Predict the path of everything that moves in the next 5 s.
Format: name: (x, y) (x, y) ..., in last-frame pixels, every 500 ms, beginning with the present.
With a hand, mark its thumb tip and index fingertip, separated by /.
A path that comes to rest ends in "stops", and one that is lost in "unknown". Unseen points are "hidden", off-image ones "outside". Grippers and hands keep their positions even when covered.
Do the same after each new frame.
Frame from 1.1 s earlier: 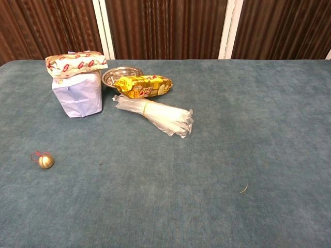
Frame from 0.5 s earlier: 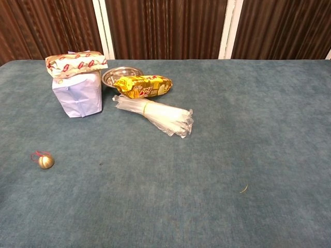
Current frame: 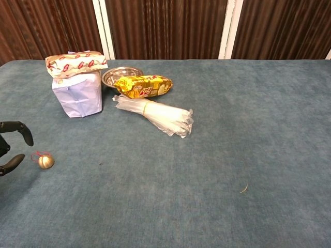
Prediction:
left robot hand: (24, 155)/(32, 145) (36, 159)/(41, 152) (43, 159)/(46, 153) (43, 159)/(45, 154) (43, 159)/(43, 156) (43, 158)/(43, 156) (41, 156)/(41, 153) (42, 155)/(41, 152) (40, 152)/(39, 149) (39, 156)/(41, 151) (23, 157)/(35, 141)

